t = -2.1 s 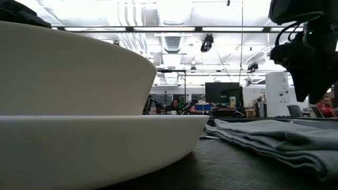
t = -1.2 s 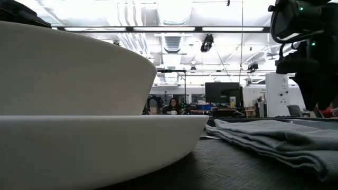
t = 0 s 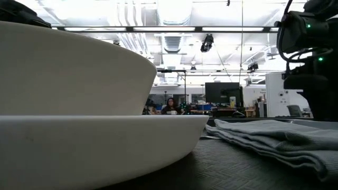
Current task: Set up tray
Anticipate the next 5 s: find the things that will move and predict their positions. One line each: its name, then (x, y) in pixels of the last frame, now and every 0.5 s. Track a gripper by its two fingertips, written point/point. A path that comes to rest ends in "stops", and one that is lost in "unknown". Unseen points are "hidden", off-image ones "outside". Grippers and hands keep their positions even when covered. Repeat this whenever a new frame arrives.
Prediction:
metal fork with white handle: hidden hidden hidden hidden (306, 114) (313, 112) (322, 110) (320, 105) (313, 108) (305, 112) (303, 115)
robot's right gripper: (321, 126)/(334, 125) (329, 133)/outside (333, 133)/outside (336, 131)/(337, 131) (317, 117)/(318, 117) (328, 115)/(329, 115) outside outside (327, 108)/(329, 109) (311, 116)/(314, 116) (308, 122)/(311, 122)

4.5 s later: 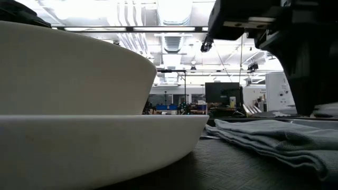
metal fork with white handle: (305, 112) (303, 115) (300, 118) (298, 122) (297, 126) (300, 127) (301, 128) stops
robot's right gripper: (311, 116)/(314, 116) (308, 122)/(311, 122) (302, 124)/(304, 124) (297, 134)/(300, 134) (298, 134)/(301, 134) (303, 134)/(306, 134) (312, 135)/(315, 135) (309, 140)/(326, 140) (303, 133)/(325, 134) (302, 103)/(314, 103) (240, 57)/(248, 57)

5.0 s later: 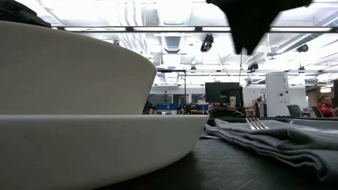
robot's right gripper: (240, 57)/(248, 57) (244, 73)/(248, 72) (271, 81)/(275, 81) (295, 93)/(297, 93) (309, 97)/(310, 96) (319, 104)/(320, 104) outside outside outside stops

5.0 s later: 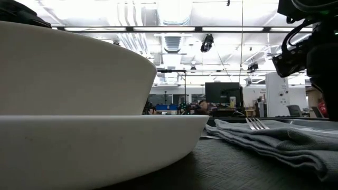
spoon with teal handle: hidden hidden hidden hidden hidden (299, 110) (303, 104) (307, 97) (309, 93) (302, 93) (297, 99)
robot's right gripper: outside (335, 136)/(334, 135) (335, 137)/(335, 136) (334, 138)/(333, 137) (336, 135)/(336, 134) (318, 119)/(319, 119) (316, 114)/(318, 114) (324, 102)/(328, 103) (326, 98)/(332, 99) (309, 98)/(318, 100) (290, 102)/(301, 104)

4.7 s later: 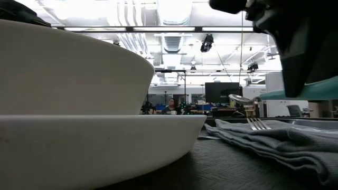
spoon with teal handle: (299, 93) (295, 102) (292, 111) (289, 119) (288, 124) (289, 130) stops
robot's right gripper: (298, 99)/(308, 101) (280, 99)/(293, 101) (294, 118)/(307, 118) (284, 125)/(296, 126) (283, 131)/(295, 132) (284, 133)/(306, 134) (284, 132)/(303, 132) (252, 80)/(266, 82) (185, 75)/(193, 76) (207, 75)/(212, 74) (233, 72)/(236, 70)

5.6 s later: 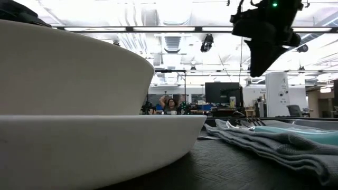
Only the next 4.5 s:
robot's right gripper: (252, 77)/(255, 77) (284, 95)/(286, 94) (310, 113)/(312, 112) (322, 117)/(323, 117) (332, 127)/(334, 127) outside outside (335, 132)/(335, 132) (328, 124)/(328, 125) (325, 112)/(326, 112)

